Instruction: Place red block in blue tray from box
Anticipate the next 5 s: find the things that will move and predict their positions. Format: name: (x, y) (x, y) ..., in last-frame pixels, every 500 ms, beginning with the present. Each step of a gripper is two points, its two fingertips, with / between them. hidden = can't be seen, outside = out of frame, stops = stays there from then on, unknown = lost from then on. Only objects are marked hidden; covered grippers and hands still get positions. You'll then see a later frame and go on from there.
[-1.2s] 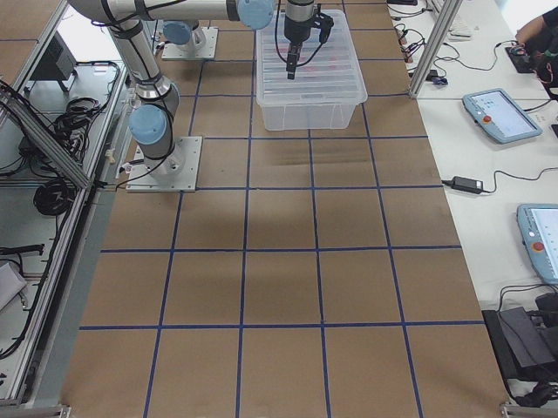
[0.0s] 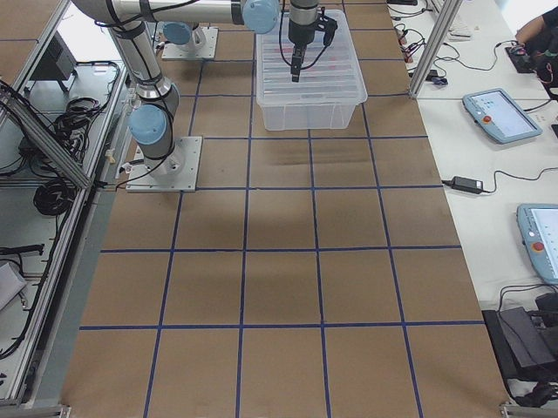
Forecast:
clear plastic box lid: (308, 55) (308, 55) (308, 55) (308, 55) (308, 59) (309, 63) (310, 71) (311, 76) (311, 81) (311, 86) (311, 88)
robot's left gripper: outside outside outside outside outside outside outside outside outside outside/(302, 6) (307, 13)/(308, 25)
robot's right gripper: (300, 65)/(296, 82) (314, 80)/(310, 98) (317, 94)/(313, 111) (317, 100)/(313, 117) (321, 106)/(317, 123) (325, 110)/(320, 128) (327, 120)/(323, 139) (327, 130)/(325, 149) (329, 136)/(328, 156) (329, 141)/(330, 161) (330, 142)/(331, 162)

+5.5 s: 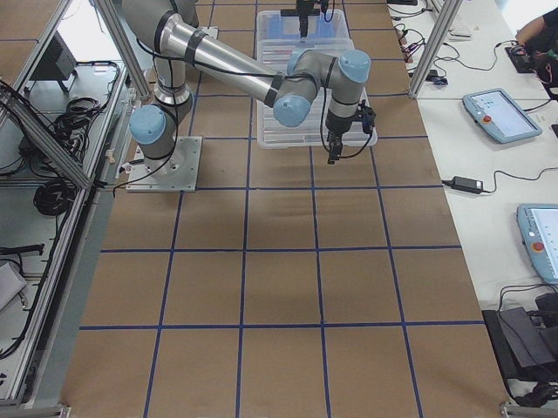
robot's left gripper: (302, 29)/(303, 40) (299, 39)/(300, 50) (299, 46)/(300, 56) (301, 49)/(302, 60) (301, 53)/(301, 61) (302, 55)/(302, 59) (306, 44)/(306, 48) (305, 31)/(306, 35) (308, 3)/(309, 6) outside (303, 9)/(303, 12)
robot's right gripper: (330, 143)/(331, 163) (330, 143)/(331, 163) (331, 146)/(331, 167) (331, 144)/(331, 164) (328, 132)/(328, 153) (322, 121)/(322, 140) (318, 119)/(318, 139) (317, 120)/(317, 140) (317, 124)/(317, 144) (318, 127)/(317, 147) (317, 143)/(317, 164)

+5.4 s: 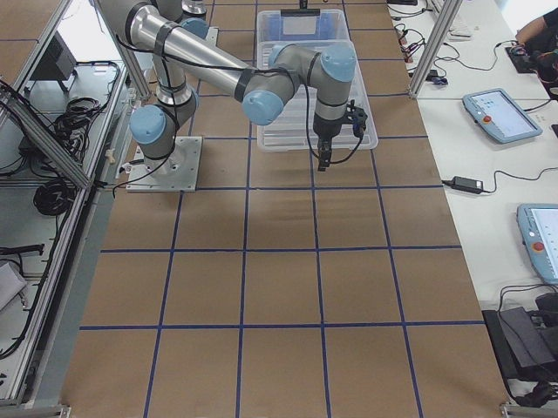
clear plastic box lid: (311, 91) (311, 91) (311, 91) (311, 84) (311, 77) (310, 70) (309, 64) (309, 58) stops
robot's left gripper: (300, 19)/(301, 23) (301, 11)/(302, 19) outside outside outside outside outside outside stops
robot's right gripper: (323, 150)/(323, 172) (324, 157)/(325, 178) (326, 154)/(328, 176) (327, 151)/(329, 172) (329, 136)/(330, 156) (329, 123)/(330, 142) (328, 114)/(328, 132) (327, 110)/(327, 128) (326, 108)/(326, 126) (328, 105)/(328, 123) (329, 93)/(329, 111)

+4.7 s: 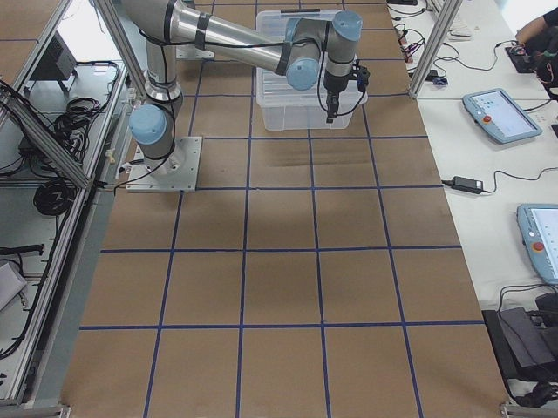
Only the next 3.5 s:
robot's right gripper: (330, 103)/(330, 121) (322, 83)/(321, 101) (304, 61)/(302, 78) stops

